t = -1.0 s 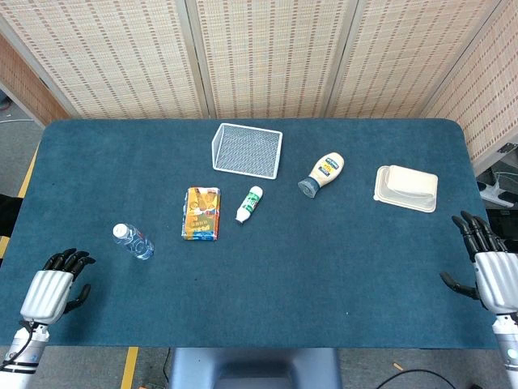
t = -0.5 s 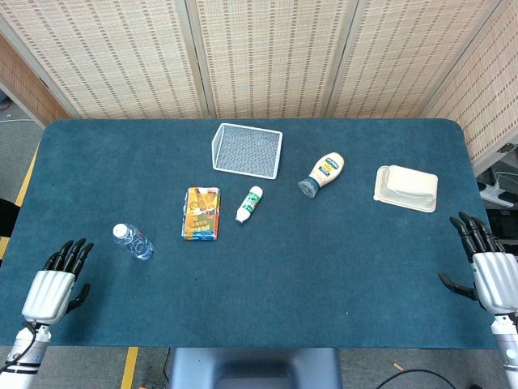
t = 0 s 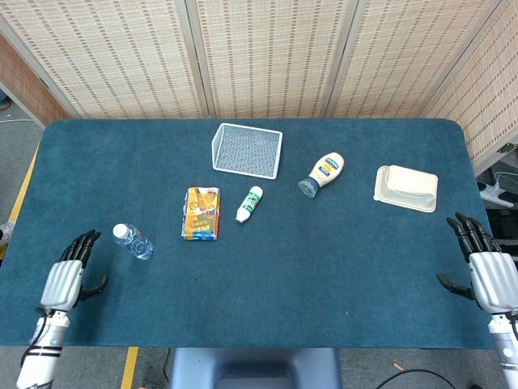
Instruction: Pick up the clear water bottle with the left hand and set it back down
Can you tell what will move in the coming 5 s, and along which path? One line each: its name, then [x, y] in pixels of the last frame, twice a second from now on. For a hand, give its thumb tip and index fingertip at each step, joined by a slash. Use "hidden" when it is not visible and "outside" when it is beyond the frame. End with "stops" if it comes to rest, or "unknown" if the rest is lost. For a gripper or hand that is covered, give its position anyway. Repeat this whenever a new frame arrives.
clear water bottle: [134, 241] [134, 241] [135, 241] [133, 238] [132, 233] [140, 235] [131, 233] [121, 233] [129, 235] [118, 220] [149, 244]
left robot hand: [106, 275]/[100, 233] [126, 257]/[113, 220] [138, 247]/[126, 216] [139, 238]/[135, 219] [135, 244]/[137, 215] [142, 241]/[150, 221] [133, 237]/[141, 220] [129, 246]/[129, 217] [131, 236]/[138, 220] [125, 222]/[127, 206] [156, 246]/[155, 227]
right robot hand: [438, 274]/[448, 218] [438, 275]/[447, 218] [436, 276]/[444, 220] [434, 279]/[440, 222] [434, 280]/[440, 223] [435, 280]/[440, 224] [434, 282]/[438, 225] [435, 282]/[439, 225] [433, 283]/[437, 226] stops

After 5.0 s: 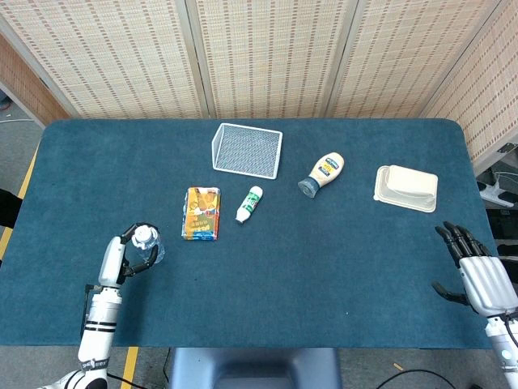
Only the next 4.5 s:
clear water bottle: [149, 244] [120, 221] [141, 241] [141, 241] [143, 247] [145, 248] stops
left robot hand: [156, 246]/[155, 227] [127, 224]/[129, 206] [148, 239]/[145, 222] [153, 245]/[144, 215] [156, 249]/[140, 211] [156, 252]/[143, 213] [156, 251]/[143, 213] [159, 251]/[145, 212] [157, 246]/[142, 208] [156, 246]/[143, 202]

